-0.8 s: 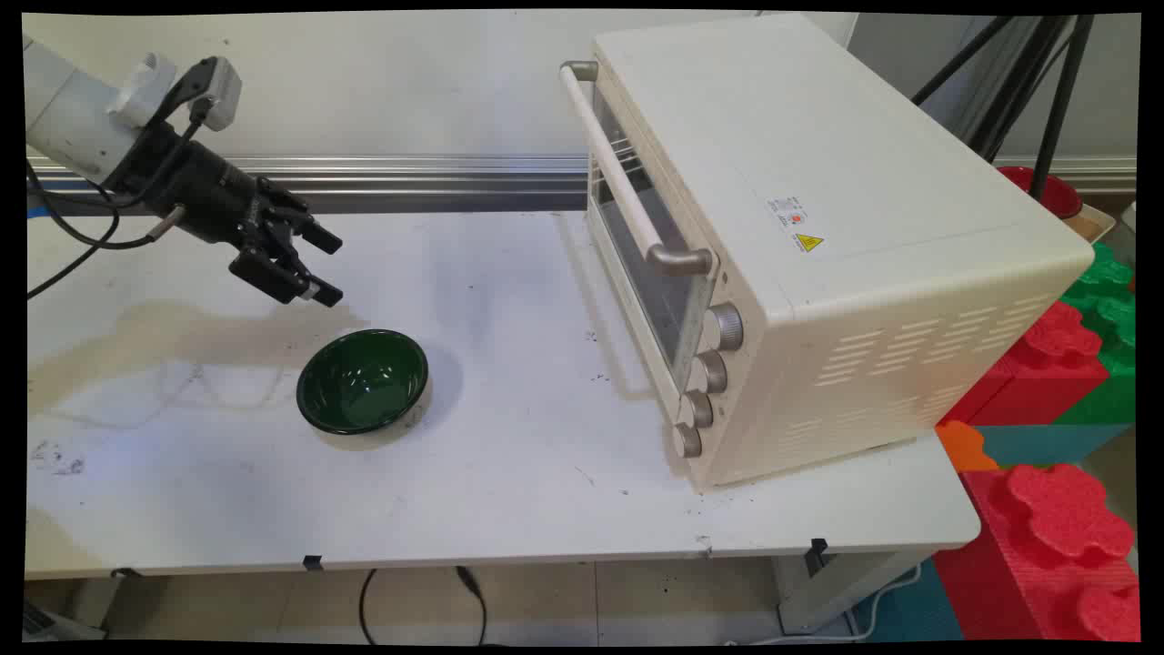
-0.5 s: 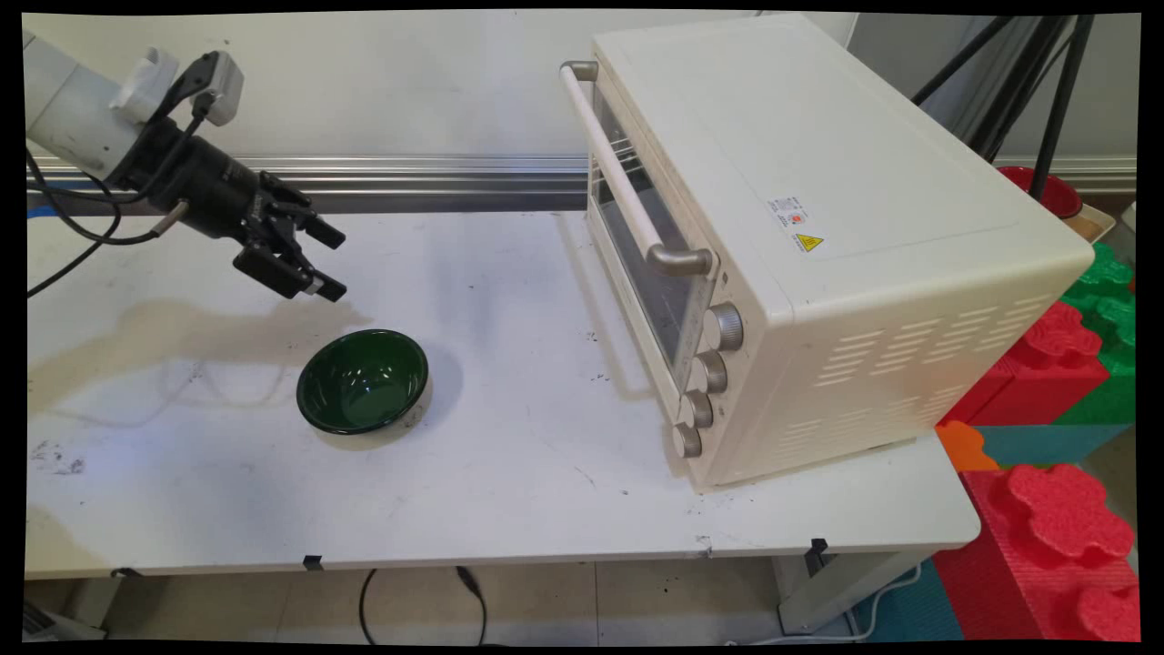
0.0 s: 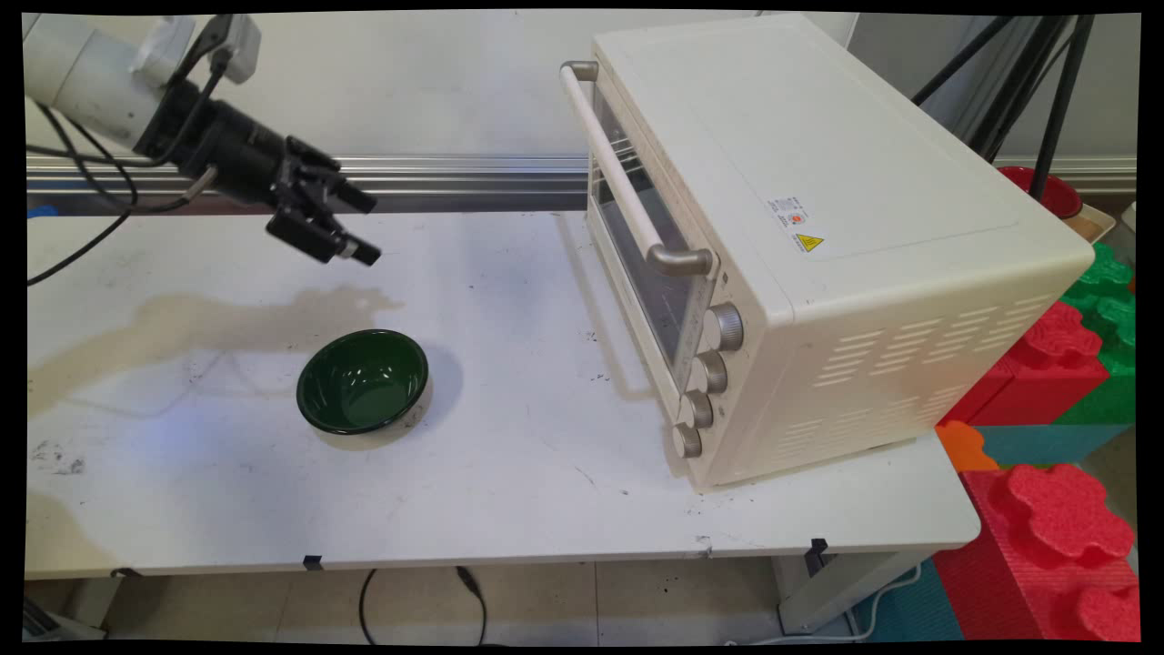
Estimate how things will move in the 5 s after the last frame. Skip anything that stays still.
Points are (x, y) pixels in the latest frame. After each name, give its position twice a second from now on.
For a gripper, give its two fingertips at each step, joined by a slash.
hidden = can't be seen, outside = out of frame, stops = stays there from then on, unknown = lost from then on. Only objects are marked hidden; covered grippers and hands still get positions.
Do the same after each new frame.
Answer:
glass oven door with handle: (637, 226) (637, 226) (637, 226) (637, 226) (637, 226) (637, 226) (637, 226) (637, 226) (620, 231) (600, 238) (575, 252)
black two-finger gripper: (376, 258)/(373, 206) (437, 194)/(428, 143) (496, 140)/(483, 89) (556, 113)/(540, 63) (579, 115)/(565, 80) (601, 116)/(590, 97) (617, 132)/(603, 130) (630, 146)/(614, 149) (605, 165)/(589, 166) (570, 185)/(555, 182) (527, 220)/(513, 213)

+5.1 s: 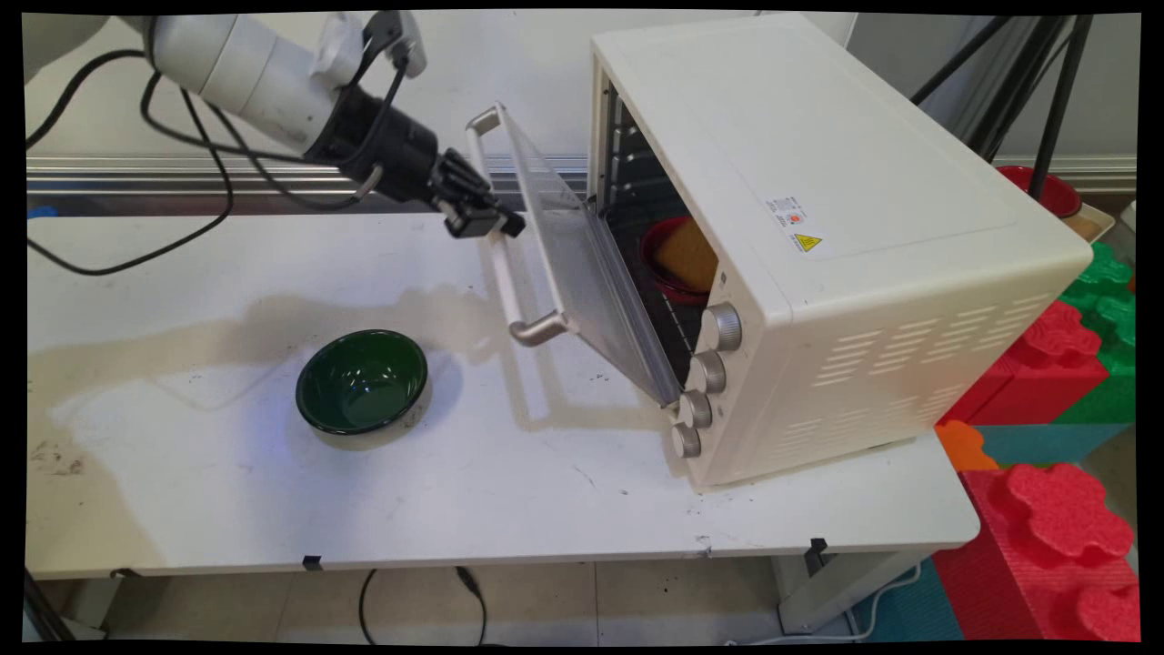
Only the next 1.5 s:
glass oven door with handle: (571, 255) (550, 276) (538, 300) (537, 306)
black two-finger gripper: (520, 226)/(507, 218) (487, 273)/(475, 263) (458, 322)/(449, 309) (454, 340)/(445, 328)

